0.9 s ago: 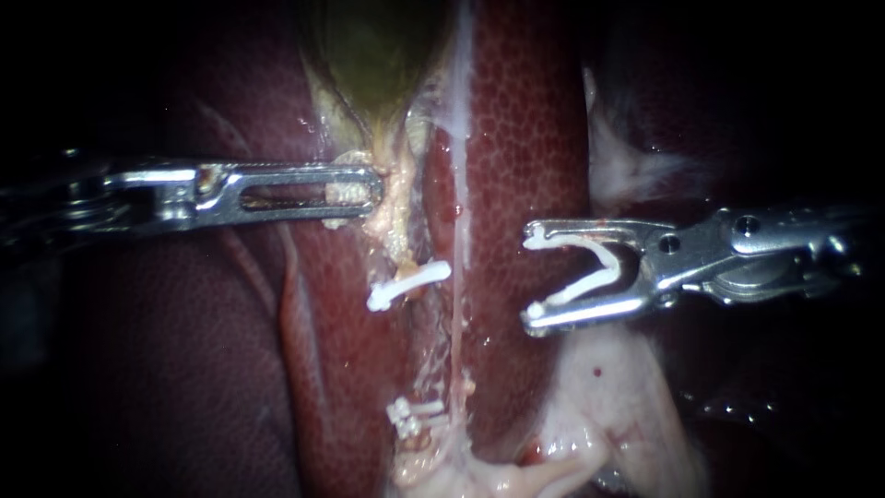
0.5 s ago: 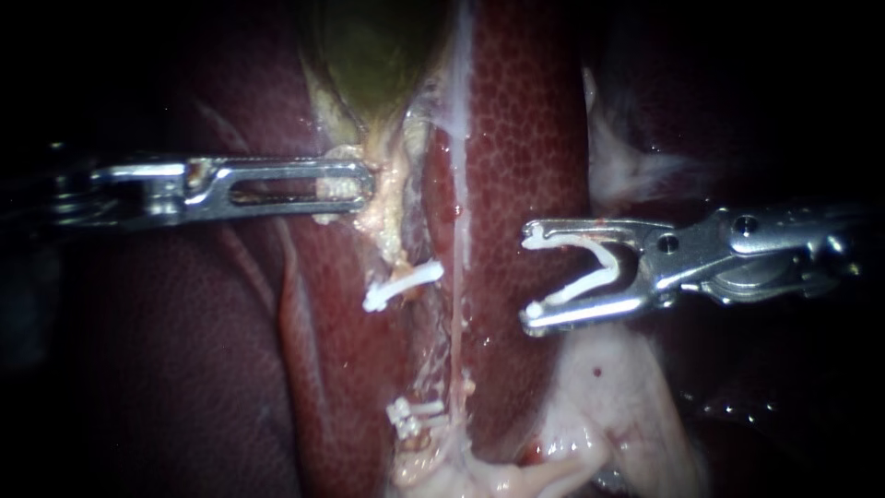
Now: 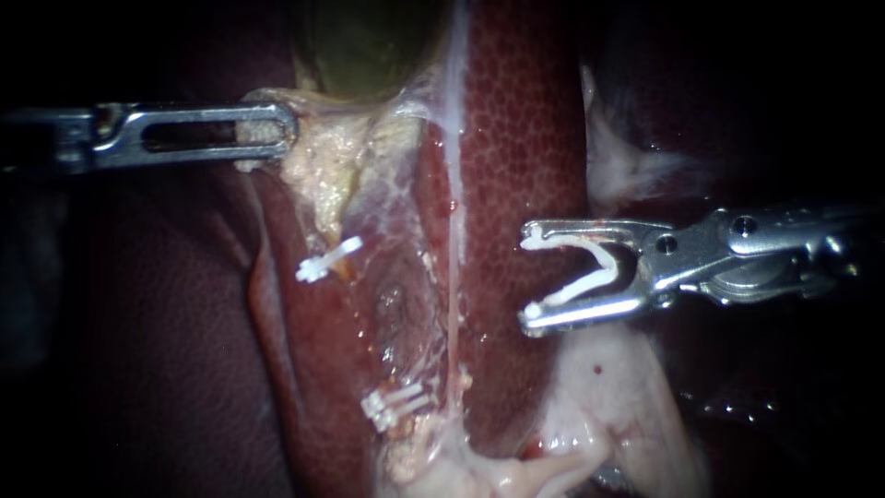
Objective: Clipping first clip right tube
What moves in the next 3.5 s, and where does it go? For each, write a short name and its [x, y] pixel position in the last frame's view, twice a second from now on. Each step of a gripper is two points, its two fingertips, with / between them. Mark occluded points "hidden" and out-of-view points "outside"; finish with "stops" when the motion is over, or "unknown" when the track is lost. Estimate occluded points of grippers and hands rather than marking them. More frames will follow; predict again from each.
white surgical clip: [570, 273] [564, 278] [519, 314] [488, 336] [461, 355] [433, 373] stops
right gripper: [523, 231]/[523, 326] [519, 237]/[519, 332] [481, 279]/[477, 362] [452, 306]/[447, 380] [426, 330]/[421, 396] [400, 353]/[394, 411] [396, 362]/[395, 382] [397, 366]/[397, 377]

